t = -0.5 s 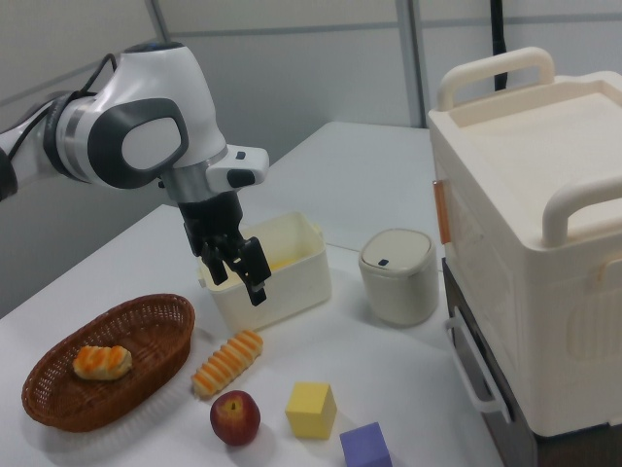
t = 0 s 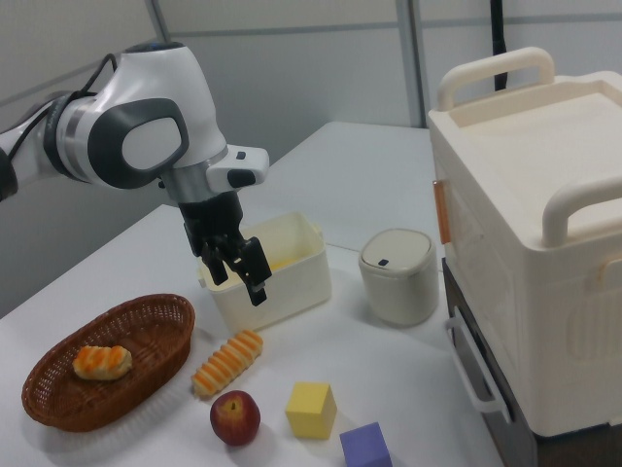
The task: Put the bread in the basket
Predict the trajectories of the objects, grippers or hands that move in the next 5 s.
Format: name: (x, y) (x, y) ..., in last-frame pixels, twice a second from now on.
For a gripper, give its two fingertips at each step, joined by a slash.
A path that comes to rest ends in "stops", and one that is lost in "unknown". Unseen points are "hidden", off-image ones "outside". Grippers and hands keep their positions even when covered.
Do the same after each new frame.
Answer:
long striped bread: (227, 363) (227, 363) (227, 363) (227, 363) (228, 363) (229, 362) (229, 362) (182, 349) (128, 334) (132, 351) (139, 366)
gripper: (258, 302)/(223, 284) (255, 303)/(220, 285) (223, 310)/(188, 298) (228, 332)/(196, 317) (233, 353)/(201, 340) (245, 367)/(215, 355) (242, 366)/(230, 361) (213, 351)/(202, 347) (144, 338)/(130, 335) (156, 323)/(127, 316) (214, 293)/(185, 282)

